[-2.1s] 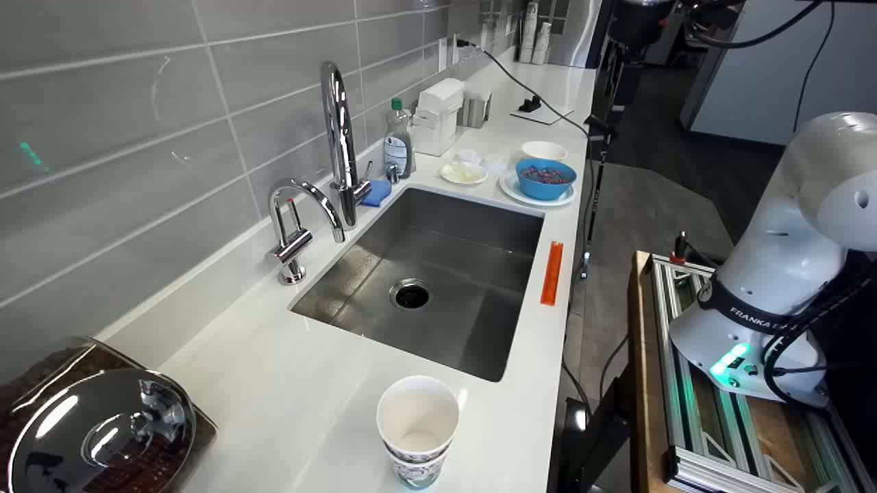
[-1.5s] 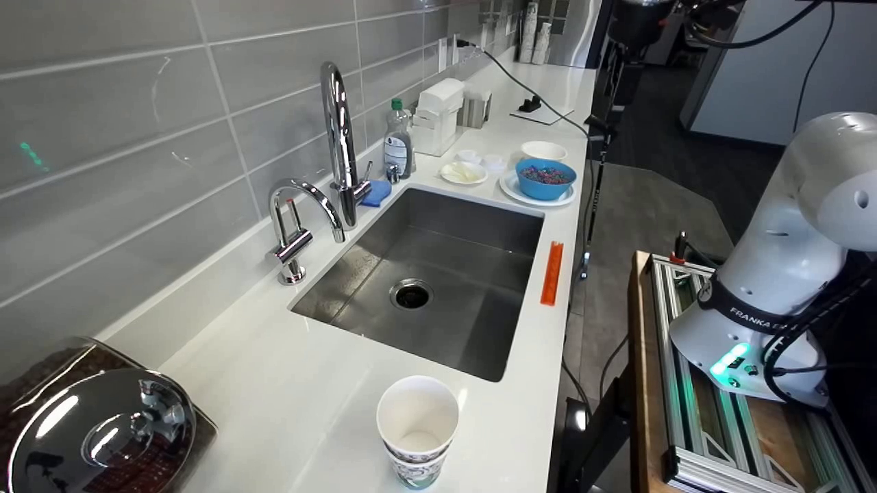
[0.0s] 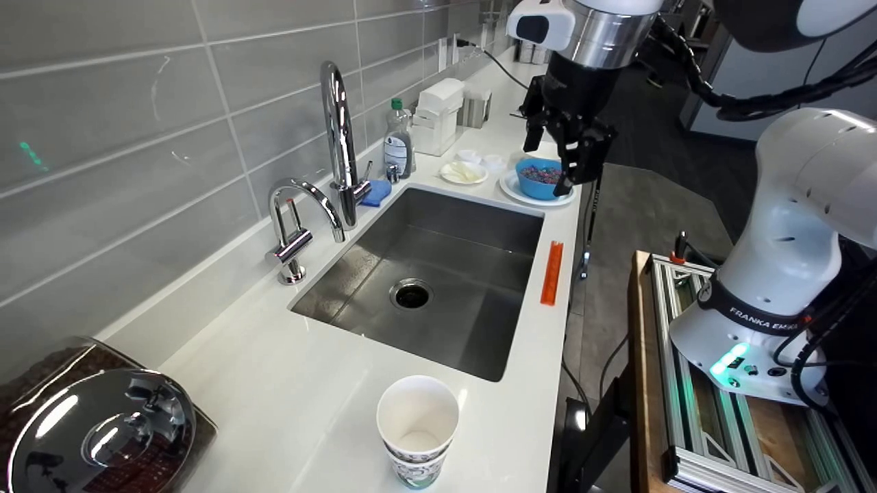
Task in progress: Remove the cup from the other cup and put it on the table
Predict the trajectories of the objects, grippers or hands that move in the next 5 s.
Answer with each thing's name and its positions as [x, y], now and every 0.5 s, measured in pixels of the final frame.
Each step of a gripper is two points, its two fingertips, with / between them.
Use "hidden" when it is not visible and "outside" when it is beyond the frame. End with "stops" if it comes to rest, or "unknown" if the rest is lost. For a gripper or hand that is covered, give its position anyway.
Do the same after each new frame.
gripper: [529, 151]/[558, 191] [515, 165]/[551, 209] [472, 207]/[521, 259] [452, 273]/[502, 328] [442, 291]/[492, 348] [441, 297]/[486, 358] [431, 315]/[465, 383] [411, 325]/[439, 394] [405, 327]/[432, 397] [405, 332]/[432, 402] [401, 346]/[428, 416]

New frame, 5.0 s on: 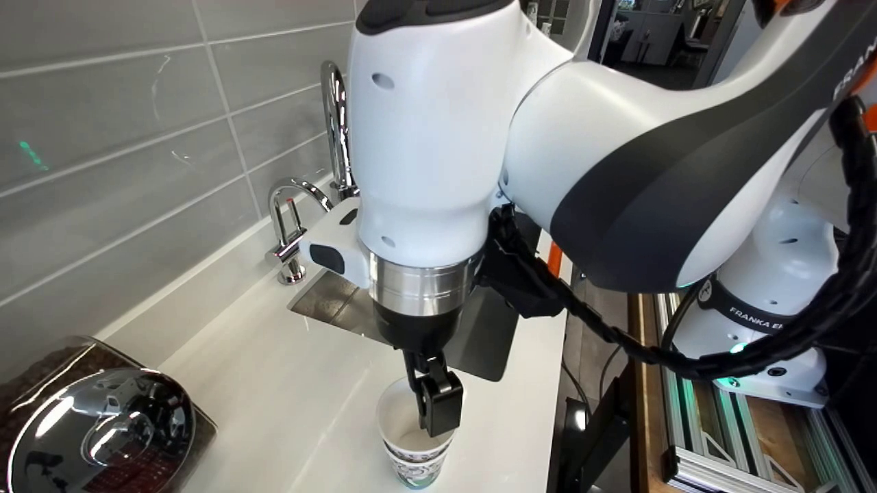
patterned paper cup: [418, 431] [418, 431] [418, 431] [418, 431] [418, 431] [414, 432] [400, 427] [396, 419] [397, 403] [403, 366] [384, 315]
patterned paper cup: [418, 442] [418, 442] [418, 442] [418, 442] [418, 442] [415, 441] [402, 436] [397, 432] [397, 427] stops
gripper: [401, 346]/[428, 416] [393, 367]/[421, 439] [390, 377]/[415, 443] [386, 367]/[411, 438] [385, 355]/[405, 418] [391, 375]/[398, 399] [389, 380]/[390, 382] [384, 372]/[385, 374] [386, 355]/[386, 357] [392, 316]/[393, 318] [374, 255]/[374, 257]

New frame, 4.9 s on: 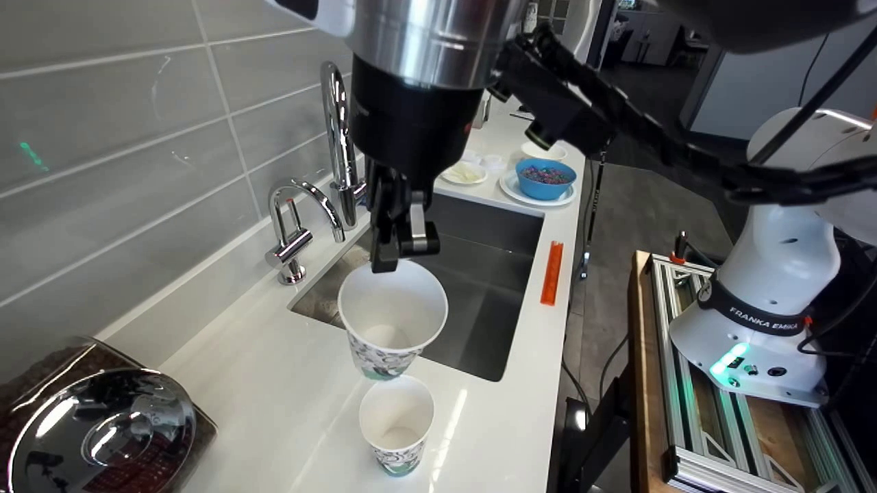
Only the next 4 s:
patterned paper cup: [391, 319] [342, 288] [314, 328] [310, 372] [314, 395] [311, 394] [317, 376] stops
gripper: [380, 262]/[381, 264] [334, 234]/[335, 235] [305, 283]/[305, 285] [301, 331]/[301, 333] [310, 358]/[310, 359] [311, 356]/[312, 362] [290, 318]/[293, 358] [282, 267]/[276, 330] [327, 270]/[319, 344]

